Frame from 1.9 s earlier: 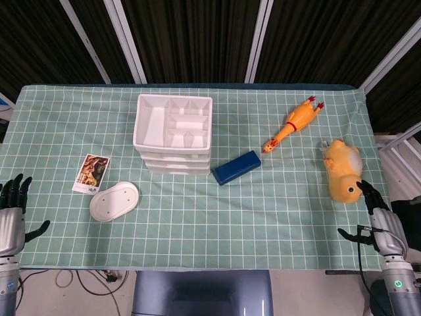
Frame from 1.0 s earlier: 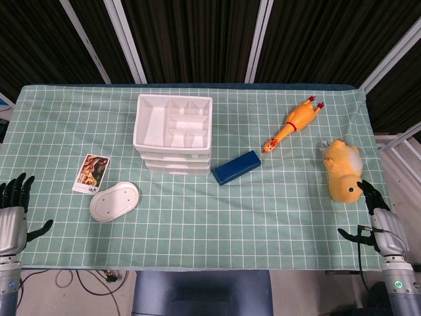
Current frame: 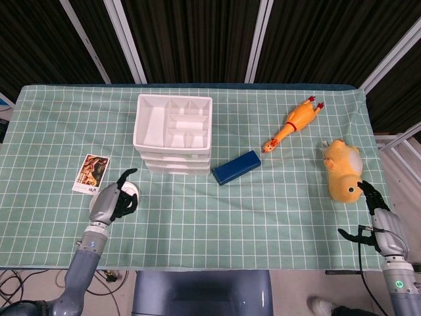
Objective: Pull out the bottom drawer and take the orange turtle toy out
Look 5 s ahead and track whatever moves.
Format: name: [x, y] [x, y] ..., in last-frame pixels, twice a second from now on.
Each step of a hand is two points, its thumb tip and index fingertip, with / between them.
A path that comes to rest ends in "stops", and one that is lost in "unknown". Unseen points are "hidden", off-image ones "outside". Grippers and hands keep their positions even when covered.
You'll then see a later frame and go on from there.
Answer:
clear bottom drawer: [179, 157] [179, 157] [179, 157] [179, 157] [179, 157] [179, 157] [181, 161] [182, 166] stops
left robot hand: [136, 196]/[136, 170] [162, 198]/[162, 178] [176, 194]/[175, 176] [182, 189]/[181, 175] [185, 187]/[184, 174] [188, 185]/[187, 173] [190, 189]/[191, 177] [189, 197]/[189, 183] [184, 205]/[182, 184] [174, 205]/[172, 176] [163, 203]/[163, 180]

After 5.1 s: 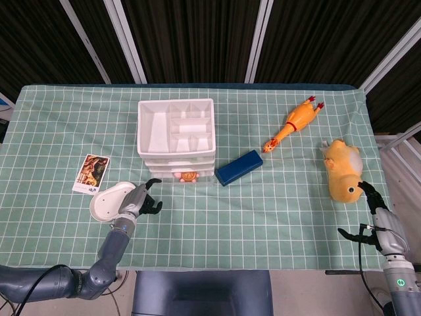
orange turtle toy: [187, 176] [184, 194] [178, 202] [178, 202] [178, 202] [179, 202] [181, 203] [175, 204] [160, 206] [140, 220] [139, 226]
clear bottom drawer: [182, 169] [181, 188] [174, 196] stops
left robot hand: [161, 203]/[161, 181] [153, 213]/[156, 200] [147, 217]/[150, 200] [152, 199]/[154, 184] [162, 199]/[162, 187] [167, 203]/[168, 192] [170, 202]/[172, 194] [164, 201]/[166, 195] [148, 203]/[150, 197] [128, 217]/[131, 210] [125, 229]/[128, 206]

